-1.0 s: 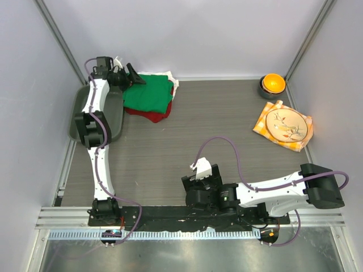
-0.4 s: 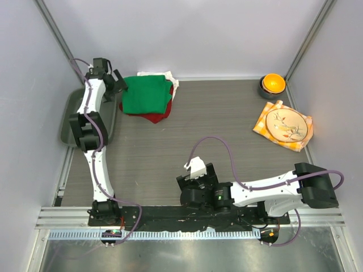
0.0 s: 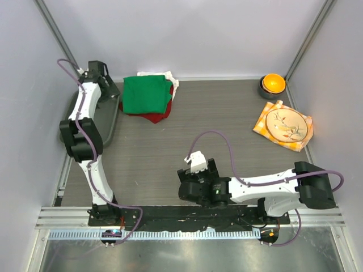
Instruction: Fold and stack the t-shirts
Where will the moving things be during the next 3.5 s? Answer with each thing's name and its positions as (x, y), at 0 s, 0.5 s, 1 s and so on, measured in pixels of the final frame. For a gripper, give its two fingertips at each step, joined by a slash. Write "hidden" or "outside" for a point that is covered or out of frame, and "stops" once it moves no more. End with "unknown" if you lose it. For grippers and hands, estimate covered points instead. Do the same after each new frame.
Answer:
robot's left gripper: (101, 107)/(117, 97) (139, 125)/(159, 120) (126, 153)/(145, 146) (124, 155)/(143, 148) (124, 154)/(143, 147) (125, 152)/(144, 145) (123, 151)/(142, 144) (121, 143)/(141, 137)
robot's right gripper: (187, 173)/(207, 166) (187, 137)/(208, 135) (149, 114)/(166, 112) (143, 101)/(157, 101) (144, 82)/(156, 85) (157, 77)/(168, 83) (174, 83)/(189, 88) (209, 97)/(228, 100)

